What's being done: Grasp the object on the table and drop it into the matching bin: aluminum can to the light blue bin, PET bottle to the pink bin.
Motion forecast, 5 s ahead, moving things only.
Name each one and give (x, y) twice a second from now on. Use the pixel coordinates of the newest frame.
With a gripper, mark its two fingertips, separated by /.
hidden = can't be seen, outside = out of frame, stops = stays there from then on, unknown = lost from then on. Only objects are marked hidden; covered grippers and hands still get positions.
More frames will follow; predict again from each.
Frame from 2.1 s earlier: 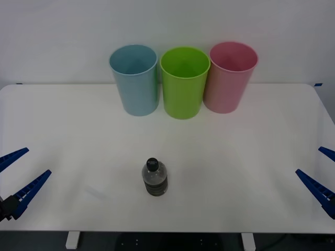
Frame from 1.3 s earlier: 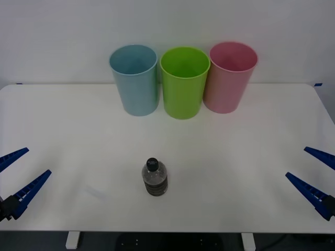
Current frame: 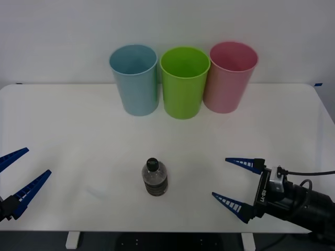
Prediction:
PET bottle with black cap: (155, 178) (155, 178) (155, 178) (155, 178) (155, 178) (154, 178) (153, 177) (156, 168) (176, 146) (203, 121) (236, 85)
robot's right gripper: (212, 192)/(224, 161) (183, 193)/(196, 162) (164, 199)/(178, 167) (150, 195)/(166, 165) (141, 193)/(157, 163) (142, 188)/(154, 166) (145, 180)/(148, 174) (146, 171)/(150, 166) (165, 148)/(169, 143) (190, 122)/(194, 119) (224, 86)/(228, 84)

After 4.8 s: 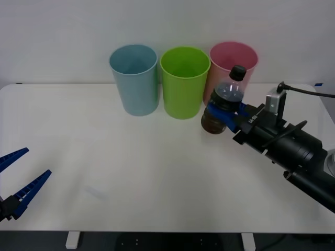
PET bottle with black cap: (224, 101) (252, 60) (265, 24) (257, 19) (249, 15) (243, 27) (227, 69) (220, 83) stops
robot's right gripper: (210, 103)/(214, 100) (238, 62)/(243, 60) (252, 26)/(257, 24) (247, 16)/(252, 14) (239, 14)/(244, 13) (237, 16)/(244, 15) (225, 19)/(253, 13) (221, 25)/(248, 18) (221, 46)/(248, 35) (228, 77)/(249, 59) (235, 113)/(251, 88)

